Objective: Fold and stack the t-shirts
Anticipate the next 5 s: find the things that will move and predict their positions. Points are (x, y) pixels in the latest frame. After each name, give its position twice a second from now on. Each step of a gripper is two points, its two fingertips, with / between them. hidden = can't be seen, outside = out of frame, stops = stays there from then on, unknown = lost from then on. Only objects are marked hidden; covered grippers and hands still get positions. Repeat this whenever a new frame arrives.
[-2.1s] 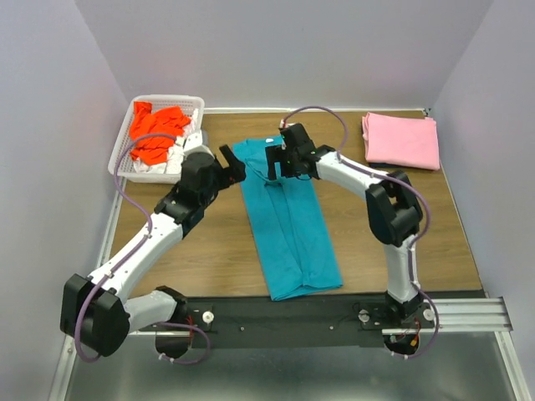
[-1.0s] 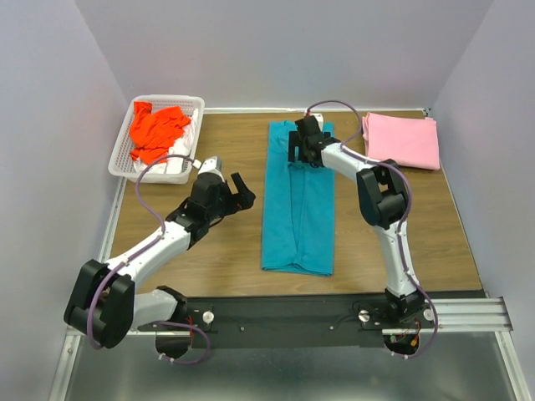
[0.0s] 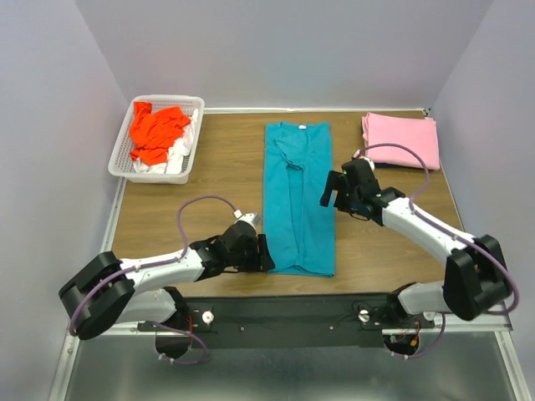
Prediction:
teal t-shirt: (298, 200) (298, 200) (298, 200) (298, 200) (298, 185) (297, 174) (297, 171) stops
robot's left gripper: (262, 266)/(275, 266) (267, 268)/(267, 268) (267, 267)/(267, 267) (267, 267)/(267, 267) (277, 224)/(277, 224) (274, 180)/(274, 180) (273, 167)/(273, 167) (272, 162)/(272, 162) (261, 165)/(277, 164) (245, 162)/(269, 160) (220, 184)/(244, 180)
robot's right gripper: (322, 200)/(347, 206) (321, 228)/(345, 234) (319, 271)/(338, 273) (327, 275)/(327, 275) (319, 226)/(319, 226) (326, 184)/(326, 184) (325, 173)/(325, 173) (323, 169)/(323, 169) (315, 166)/(327, 169) (297, 166)/(320, 169) (265, 180)/(283, 177)

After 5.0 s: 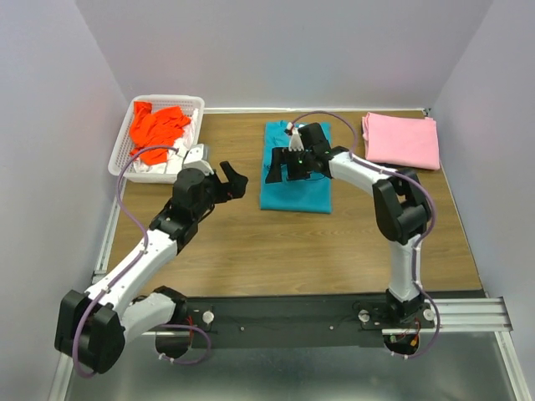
teal t-shirt: (297, 167) (297, 167) (297, 167) (297, 167) (297, 167) (297, 167) (297, 167) (297, 167) (292, 186) (285, 198) (281, 199)
robot's left gripper: (222, 182)/(246, 178) (216, 188)/(240, 182) (226, 195)/(249, 189) (255, 205)/(268, 204) (264, 206)/(268, 205) (265, 207)/(265, 207) (265, 207)/(265, 207) (265, 207)/(265, 207) (257, 215)/(257, 215) (243, 197)/(243, 197) (242, 173)/(242, 173)
robot's right gripper: (266, 182)/(285, 180) (261, 162)/(279, 157) (289, 158)/(312, 158) (321, 191)/(345, 198) (323, 196)/(347, 204) (322, 208)/(338, 213) (326, 212)/(329, 213) (328, 213)/(328, 213) (326, 228)/(326, 228) (325, 218)/(325, 218) (324, 198)/(324, 198)

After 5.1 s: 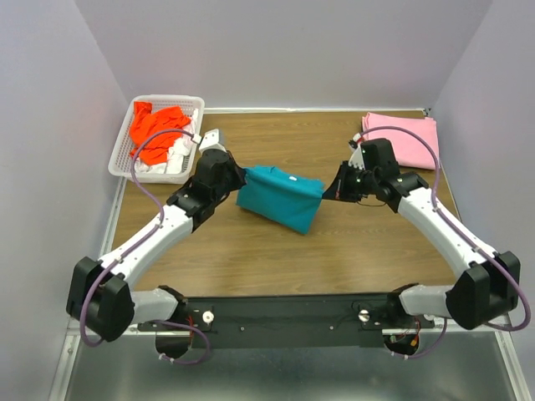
teal t-shirt: (280, 199) (280, 196) (278, 193) (278, 193) (278, 193) (281, 197) (287, 201) (289, 201) stops
robot's left gripper: (243, 170)/(243, 170) (249, 162)/(249, 162) (252, 162)/(252, 162) (240, 162)/(264, 157) (249, 173)/(273, 169) (252, 180)/(275, 177) (249, 198)/(272, 195) (254, 170)/(277, 169) (262, 172)/(284, 171) (260, 177)/(282, 176) (239, 163)/(264, 161)
robot's right gripper: (324, 196)/(324, 196) (324, 189)/(324, 189) (322, 185)/(322, 185) (312, 175)/(331, 183) (275, 195)/(291, 197) (283, 220)/(300, 224) (295, 220)/(313, 225) (296, 192)/(314, 194) (297, 181)/(317, 187) (301, 179)/(321, 186) (317, 184)/(339, 190)

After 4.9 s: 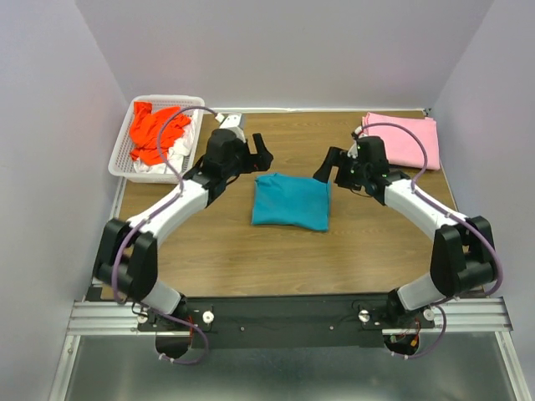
teal t-shirt: (291, 202) (291, 202) (289, 200) (294, 189) (315, 168) (347, 141) (370, 125) (377, 117) (383, 113) (385, 118) (391, 125)
robot's left gripper: (247, 157)/(271, 156) (219, 200)/(243, 195) (216, 202)/(240, 195) (211, 200)/(235, 193) (207, 197)/(232, 189) (208, 195)/(233, 186) (208, 194)/(233, 185) stops
robot's right gripper: (315, 176)/(337, 182) (317, 202)/(339, 208) (313, 201)/(323, 203) (311, 191)/(311, 191) (337, 149)/(337, 149) (366, 124)/(366, 124) (382, 107)/(382, 107) (386, 100)/(386, 100) (395, 91)/(395, 91) (400, 99)/(400, 99) (412, 109)/(412, 109)

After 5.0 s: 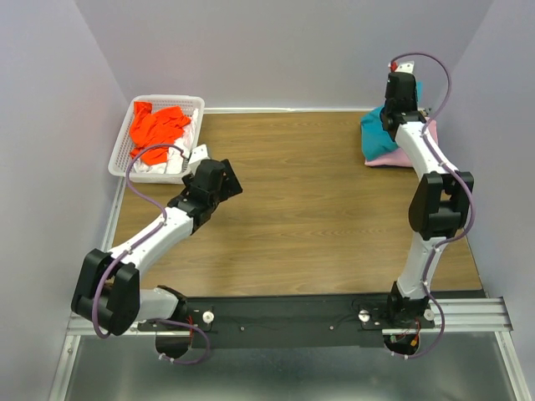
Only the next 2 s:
teal t-shirt: (391, 125) (400, 134) (402, 139) stops
robot's left gripper: (211, 191)/(236, 182) (212, 189)/(237, 180) (213, 186)/(238, 177) (207, 180)/(233, 171) (207, 182)/(232, 175)
robot's right gripper: (412, 111)/(412, 111) (419, 128)/(420, 128) (410, 130)/(436, 130) (406, 113)/(435, 121) (348, 183)/(374, 188)

